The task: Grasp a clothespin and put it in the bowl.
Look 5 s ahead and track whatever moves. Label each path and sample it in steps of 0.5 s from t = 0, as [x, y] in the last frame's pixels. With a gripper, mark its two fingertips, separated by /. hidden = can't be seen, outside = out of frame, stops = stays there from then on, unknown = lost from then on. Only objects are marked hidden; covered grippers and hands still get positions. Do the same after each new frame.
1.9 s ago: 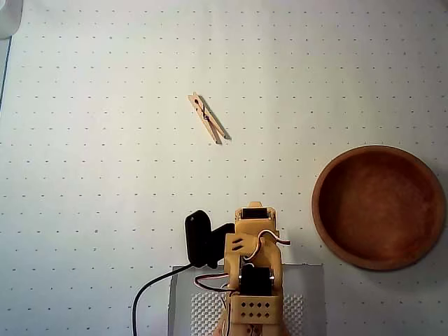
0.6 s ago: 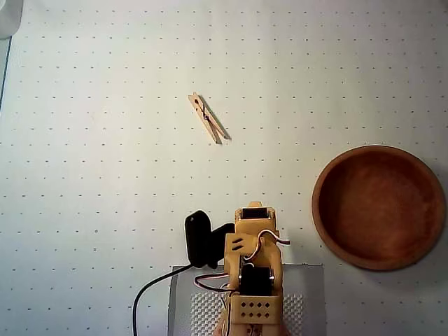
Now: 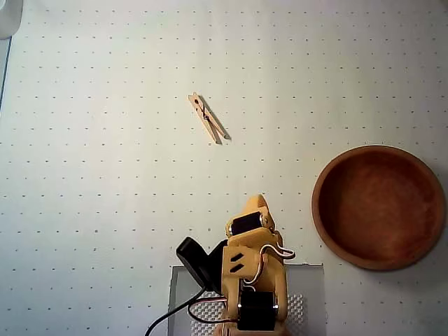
gripper: [259, 196]/[259, 196] [263, 161]/[263, 161] [265, 132]/[265, 132] [263, 153]/[263, 153] [271, 158]/[271, 158] [262, 159]/[262, 159] [249, 127]/[249, 127] [244, 112]/[242, 113] [223, 111]/[198, 122] [227, 110]/[202, 120] [227, 116]/[202, 125]

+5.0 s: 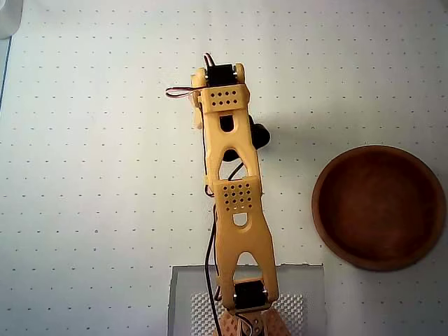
gripper: [227, 116]/[202, 125] [225, 105]/[200, 112] [212, 108]/[187, 117] [209, 117]/[184, 126] [225, 115]/[200, 122] [225, 115]/[213, 119] [225, 115]/[220, 117] [230, 92]/[225, 93] [268, 107]/[262, 107] [337, 142]/[331, 139] [377, 184]/[372, 181]

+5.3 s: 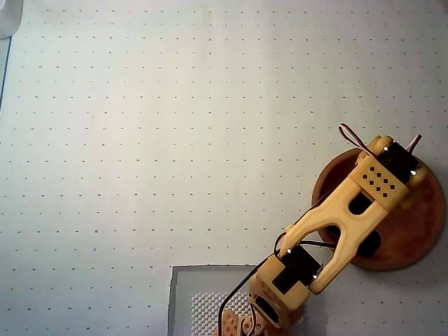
gripper: [378, 203]/[374, 199] [377, 212]/[372, 208] [382, 205]/[377, 201] [383, 206]/[379, 202] [379, 210]/[375, 206] [379, 211]/[366, 199] [396, 186]/[386, 178] [376, 141]/[376, 141] [292, 118]/[292, 118] [250, 86]/[250, 86] [245, 83]/[245, 83]

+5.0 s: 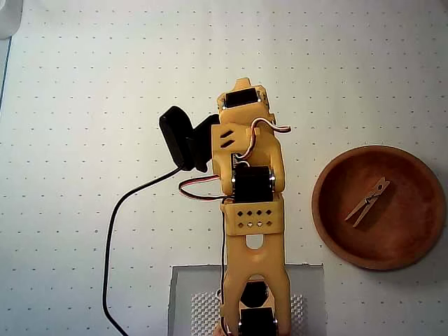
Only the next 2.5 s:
gripper: [245, 83]/[245, 83] [245, 127]/[245, 127] [244, 171]/[244, 171] [253, 175]/[253, 175] [252, 192]/[252, 192] [252, 197]/[252, 197]

